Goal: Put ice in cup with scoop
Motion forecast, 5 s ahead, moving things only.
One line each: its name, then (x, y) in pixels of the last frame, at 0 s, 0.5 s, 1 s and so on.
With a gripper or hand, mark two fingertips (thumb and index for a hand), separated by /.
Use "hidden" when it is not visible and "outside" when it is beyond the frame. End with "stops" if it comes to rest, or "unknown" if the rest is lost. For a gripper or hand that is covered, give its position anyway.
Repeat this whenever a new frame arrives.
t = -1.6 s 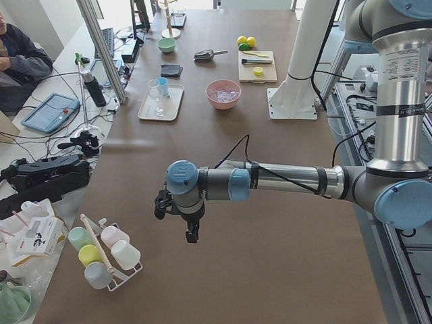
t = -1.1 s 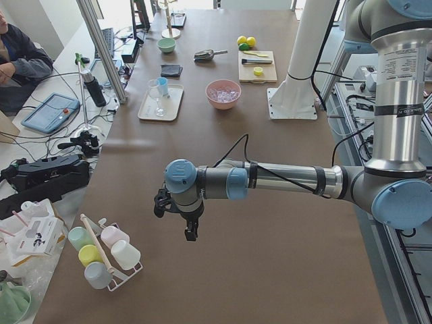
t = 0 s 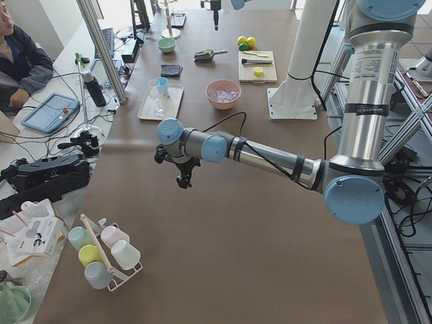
metal scoop: (207, 55) (207, 55) (207, 55) (207, 55) (209, 54) (206, 44) (205, 39) (204, 37) (207, 39) (211, 41) (214, 44)
human hand: (13, 100)/(12, 106) (13, 100)/(12, 106) (13, 100)/(12, 106) (13, 100)/(12, 106) (13, 100)/(12, 106) (13, 100)/(12, 106) (12, 100)/(12, 106) (11, 98)/(10, 104) (7, 85)/(7, 91) (4, 72)/(3, 77) (1, 61)/(0, 66)
robot's left gripper: (189, 187)/(198, 168) (194, 157)/(207, 143) (207, 136)/(223, 127) (211, 126)/(228, 120) (207, 120)/(224, 119) (209, 117)/(226, 118) (209, 117)/(224, 119) (209, 117)/(225, 118) (209, 116)/(224, 117) (212, 115)/(227, 114) (214, 113)/(229, 112)
robot's right gripper: (215, 32)/(215, 28) (220, 45)/(218, 41) (220, 58)/(217, 52) (219, 60)/(217, 56) (221, 56)/(221, 55) (220, 47)/(219, 46) (217, 41)/(216, 39) (217, 38)/(215, 37) (216, 38)/(214, 37) (214, 36)/(212, 36) (223, 37)/(220, 36)

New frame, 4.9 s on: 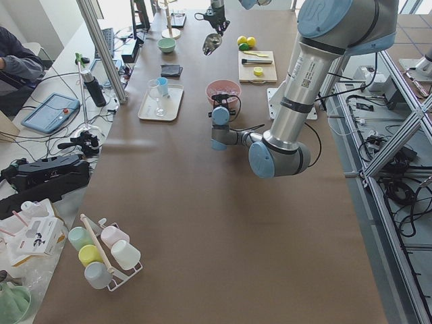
metal scoop: (213, 43) (219, 48) (224, 54) (229, 59) (229, 64) (229, 70) (228, 74) (227, 77) (225, 79) stops
robot's right gripper: (221, 37)/(218, 36) (229, 38)/(226, 38) (231, 42)/(228, 42) (233, 44)/(229, 45) (232, 50)/(229, 50) (232, 54)/(228, 55) (231, 57)/(227, 57) (229, 59)/(226, 59) (227, 63)/(224, 63) (226, 67)/(223, 67) (226, 69)/(223, 69)

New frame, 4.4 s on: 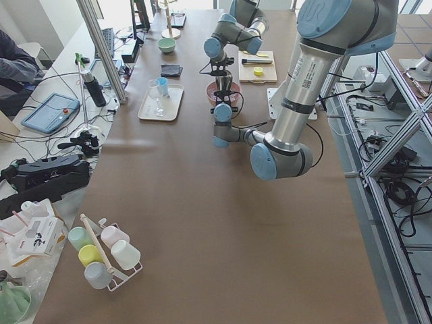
metal scoop: (223, 81) (223, 80) (223, 80) (223, 79) (224, 79) (224, 78) (223, 79) (222, 77) (220, 75) (215, 70) (207, 64)
robot's right gripper: (226, 65)/(223, 65) (226, 69)/(223, 69) (227, 70)/(224, 69) (227, 71)/(224, 71) (229, 71)/(226, 71) (229, 72)/(226, 72) (229, 75)/(226, 74) (230, 75)/(227, 74) (230, 75)/(227, 74) (224, 70)/(221, 69) (218, 65)/(216, 65)

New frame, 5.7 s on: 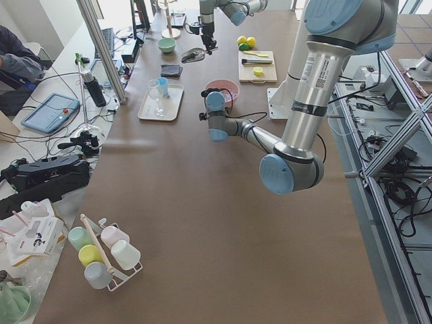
metal scoop: (196, 55) (189, 58) (185, 60) (181, 62) (179, 63) (178, 65) (177, 65) (176, 66) (179, 56) (184, 44) (192, 42)
robot's left gripper: (205, 119)/(221, 116) (197, 130)/(213, 125) (188, 140)/(203, 134) (178, 152)/(193, 144) (177, 174)/(191, 162) (181, 202)/(191, 184) (183, 218)/(190, 197) (191, 238)/(194, 214) (196, 255)/(196, 229) (197, 261)/(197, 234) (197, 261)/(196, 234)
robot's right gripper: (210, 56)/(208, 55) (205, 56)/(204, 55) (194, 60)/(193, 58) (191, 61)/(190, 59) (195, 58)/(194, 57) (193, 59)/(193, 57) (191, 60)/(190, 58) (190, 60)/(189, 58) (189, 54)/(188, 52) (198, 41)/(197, 39) (210, 36)/(210, 34)

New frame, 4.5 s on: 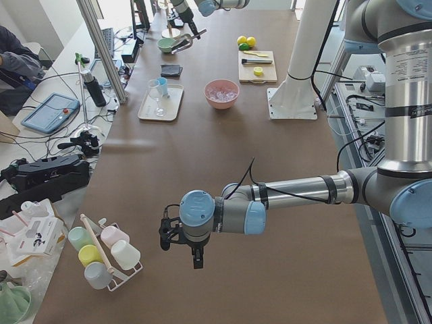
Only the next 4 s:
metal scoop: (184, 44) (192, 42) (200, 40) (205, 43) (208, 50) (209, 52) stops
human hand: (0, 58)/(0, 63) (3, 58)/(5, 63) (7, 58)/(10, 64) stops
robot's right gripper: (198, 40)/(198, 39) (210, 36)/(210, 34) (213, 40)/(213, 38) (219, 47)/(219, 46) (221, 52)/(221, 51) (221, 54)/(221, 51) (220, 54)/(220, 50) (209, 42)/(209, 36) (204, 17)/(203, 11)

